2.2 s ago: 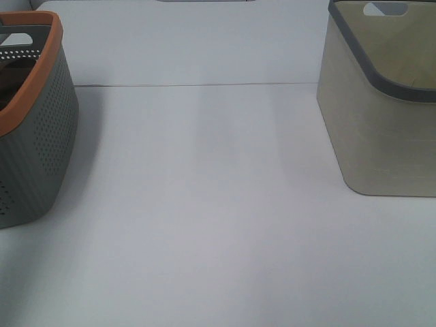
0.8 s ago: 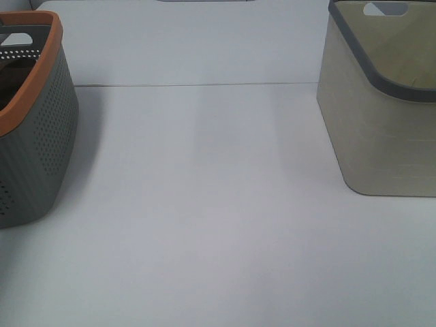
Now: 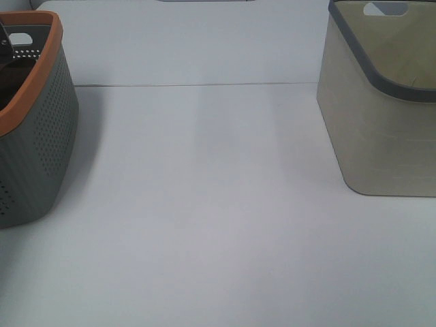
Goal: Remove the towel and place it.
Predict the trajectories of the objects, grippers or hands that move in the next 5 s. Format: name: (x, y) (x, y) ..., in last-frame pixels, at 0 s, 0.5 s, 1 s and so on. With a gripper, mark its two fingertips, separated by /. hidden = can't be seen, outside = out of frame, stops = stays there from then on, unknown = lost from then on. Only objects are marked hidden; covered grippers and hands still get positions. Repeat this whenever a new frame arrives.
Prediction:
brown towel: (12, 82) (12, 82) (12, 82) (12, 81) (12, 78) (11, 73) (11, 69) (16, 53) (36, 55) (122, 53) (274, 75)
right gripper: outside outside outside outside outside outside outside outside outside (395, 131)/(431, 98) (332, 76)/(371, 42)

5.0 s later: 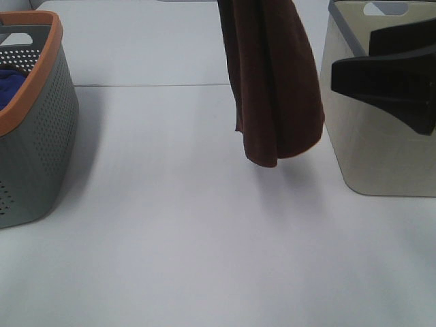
brown towel: (274, 75) (274, 88) (274, 97) (264, 89) (257, 94) (264, 97) (265, 97) (264, 96) (259, 95) (261, 97) (248, 102)
right gripper: (332, 76)/(371, 42) (292, 91)/(326, 55) (256, 101)/(287, 64) (250, 79)/(282, 41) (240, 101)/(279, 59) (235, 140)/(276, 98) (237, 154)/(272, 121) (243, 160)/(265, 142) (253, 160)/(259, 154) (261, 157)/(265, 152) (276, 158)/(279, 153)

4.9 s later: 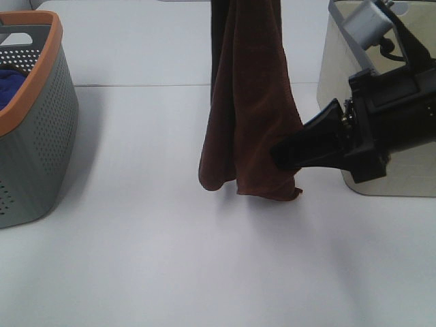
brown towel: (250, 102) (246, 97) (244, 90) (223, 71) (209, 54) (209, 53) (210, 98) (211, 115) (212, 132) (211, 145) (209, 154)
left gripper: outside outside outside outside outside outside (147, 98)/(145, 95) (137, 129)/(135, 126) (128, 160)/(125, 156) (118, 188)/(116, 183) (115, 203)/(111, 196)
right gripper: (272, 157)/(275, 151) (302, 113)/(306, 107) (328, 57)/(332, 52) outside outside outside (282, 87)/(279, 85) (284, 124)/(284, 123) (286, 161)/(290, 161) (286, 186)/(292, 188) (282, 189)/(289, 191)

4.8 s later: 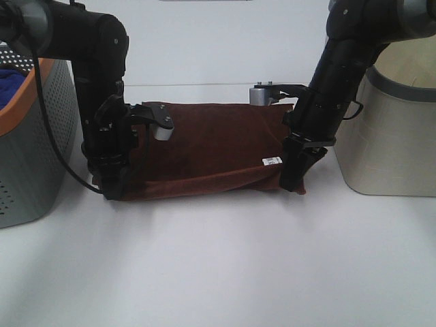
brown towel: (208, 150) (210, 160) (211, 164) stops
left gripper: (113, 199)/(111, 194) (117, 210)/(112, 199) (121, 218)/(111, 196) (120, 171)/(110, 153) (112, 99)/(103, 84) (38, 34)/(31, 21) outside outside outside outside outside
right gripper: (283, 188)/(290, 190) (280, 190)/(289, 191) (274, 192)/(309, 184) (267, 119)/(309, 114) (290, 31)/(344, 28) outside outside outside outside outside outside

